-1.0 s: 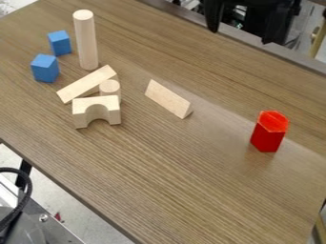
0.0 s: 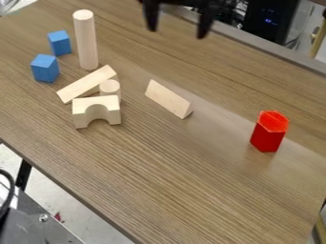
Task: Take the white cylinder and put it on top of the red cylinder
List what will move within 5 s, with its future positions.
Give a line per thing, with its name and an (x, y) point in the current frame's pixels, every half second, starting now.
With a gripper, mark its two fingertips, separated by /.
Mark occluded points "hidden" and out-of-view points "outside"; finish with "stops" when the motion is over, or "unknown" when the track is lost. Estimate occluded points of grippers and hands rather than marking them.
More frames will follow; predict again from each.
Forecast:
short pale wooden cylinder: (111, 94) (111, 94) (111, 94) (111, 94) (111, 94) (144, 77) (197, 68) (245, 89) (269, 96) (280, 103) (281, 110)
black robot gripper: (152, 31)/(201, 38) (110, 48)/(156, 52) (99, 74)/(141, 77) (92, 89)/(132, 93) (95, 94)/(126, 98) (129, 80)/(158, 83) (180, 73)/(211, 77) (227, 91)/(260, 99) (251, 98)/(283, 107) (264, 104)/(295, 115) (264, 111)/(295, 122)

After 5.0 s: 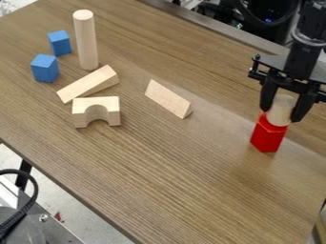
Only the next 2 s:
short pale wooden cylinder: (281, 110) (281, 109) (280, 109) (274, 110) (271, 110)
black robot gripper: (264, 111)/(295, 122) (264, 110)/(294, 121) (263, 110)/(294, 121) (257, 110)/(288, 122) (254, 111)/(285, 122)

